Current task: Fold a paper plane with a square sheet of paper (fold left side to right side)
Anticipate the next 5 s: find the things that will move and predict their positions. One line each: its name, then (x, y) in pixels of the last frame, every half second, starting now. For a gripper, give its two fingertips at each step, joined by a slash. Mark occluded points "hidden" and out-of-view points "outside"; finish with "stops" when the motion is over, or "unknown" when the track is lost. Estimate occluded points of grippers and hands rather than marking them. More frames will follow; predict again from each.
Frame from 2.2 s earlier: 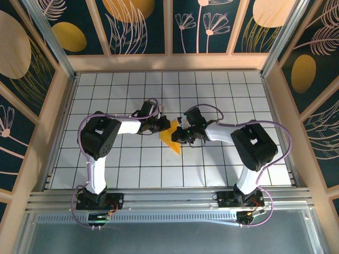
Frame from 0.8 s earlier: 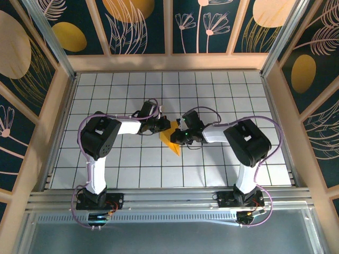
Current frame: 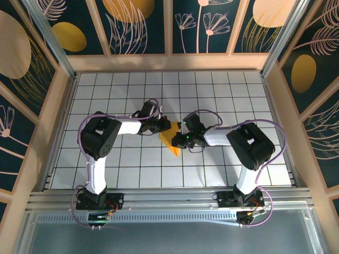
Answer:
orange folded paper: (169, 136) (169, 136) (169, 136) (169, 135) (169, 135) (174, 118) (174, 106) (170, 104) (171, 103) (171, 100) (173, 98)
robot's left gripper: (170, 127)/(170, 127) (170, 127)/(170, 127) (169, 126)/(170, 126) (159, 106)/(163, 104) (149, 119)/(155, 118) (142, 107)/(151, 104) (161, 105)/(164, 104) (169, 108)/(170, 107) (169, 107)/(169, 107) (168, 103)/(168, 103) (172, 101)/(172, 101)
robot's right gripper: (172, 145)/(172, 145) (173, 150)/(173, 150) (176, 153)/(176, 153) (179, 134)/(184, 135) (174, 134)/(175, 135) (178, 120)/(178, 120) (178, 106)/(178, 106) (176, 106)/(176, 106) (177, 106)/(177, 106) (183, 113)/(187, 112) (175, 113)/(178, 112)

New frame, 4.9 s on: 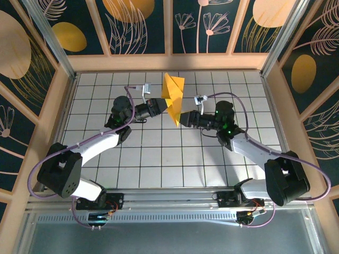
orange folded paper: (173, 97) (173, 98) (176, 98) (182, 99) (185, 109) (185, 123) (185, 123) (185, 123) (185, 123) (183, 124) (177, 125)
robot's left gripper: (171, 101)/(171, 101) (172, 102)/(172, 102) (167, 102)/(170, 102) (136, 98)/(145, 97) (118, 105)/(129, 102) (119, 106)/(130, 103) (124, 108)/(136, 105) (151, 115)/(160, 112) (168, 124)/(175, 121) (177, 121)/(179, 120) (172, 120)/(172, 120)
robot's right gripper: (176, 116)/(179, 115) (176, 107)/(177, 106) (178, 108)/(178, 108) (179, 103)/(179, 103) (187, 115)/(187, 115) (186, 130)/(186, 130) (176, 129)/(184, 125) (191, 116)/(204, 117) (205, 110)/(215, 118) (206, 110)/(215, 116) (201, 116)/(209, 120)

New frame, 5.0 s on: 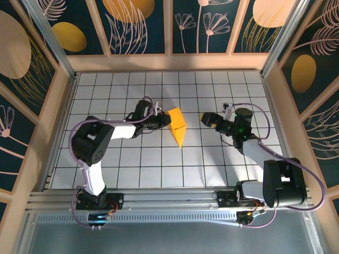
orange folded paper: (177, 125) (174, 128) (174, 131) (174, 134) (174, 135) (175, 135) (176, 135) (177, 135) (180, 135) (183, 134) (186, 134)
robot's left gripper: (172, 120)/(172, 120) (168, 123)/(168, 123) (167, 126)/(167, 126) (167, 128)/(167, 128) (161, 128)/(165, 128) (160, 129)/(167, 131) (175, 143)/(184, 148) (174, 142)/(181, 147) (178, 144)/(178, 144) (177, 141)/(177, 141) (184, 143)/(184, 143)
robot's right gripper: (200, 116)/(208, 120) (181, 129)/(187, 129) (178, 126)/(182, 125) (179, 122)/(181, 122) (180, 123)/(180, 123) (185, 124)/(185, 124) (185, 124)/(185, 124) (185, 125)/(185, 125) (188, 124)/(189, 125) (208, 116)/(213, 119) (203, 123)/(207, 126)

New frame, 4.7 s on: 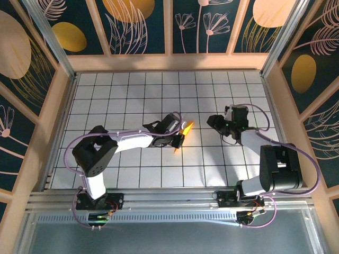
orange folded paper: (184, 133) (187, 135) (189, 135) stops
robot's left gripper: (182, 140)/(182, 140) (186, 141)/(186, 141) (188, 141)/(188, 141) (189, 142)/(189, 142) (189, 142)/(189, 142) (188, 143)/(189, 142) (184, 140)/(186, 138) stops
robot's right gripper: (207, 121)/(212, 125) (201, 125)/(205, 128) (195, 127)/(199, 130) (193, 130)/(197, 133) (191, 133)/(195, 135) stops

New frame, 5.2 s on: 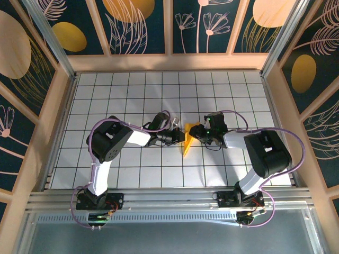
robot's left gripper: (186, 139)/(186, 139) (186, 139)/(186, 139) (186, 139)/(186, 139) (186, 139)/(186, 139) (186, 139)/(186, 139) (186, 139)/(186, 139) (180, 132)/(182, 132) (188, 142)/(188, 142) (188, 145)/(188, 145) (188, 148)/(188, 148) (188, 149)/(188, 149)

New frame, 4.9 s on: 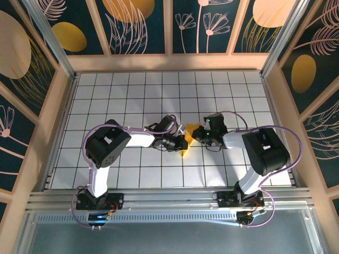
robot's right gripper: (193, 136)/(193, 136) (193, 136)/(193, 136) (193, 133)/(193, 133) (188, 137)/(189, 137) (188, 138)/(188, 138) (191, 136)/(191, 136) (199, 128)/(199, 128) (206, 122)/(206, 122) (196, 131)/(196, 131) (187, 141)/(187, 141) (187, 142)/(187, 142)

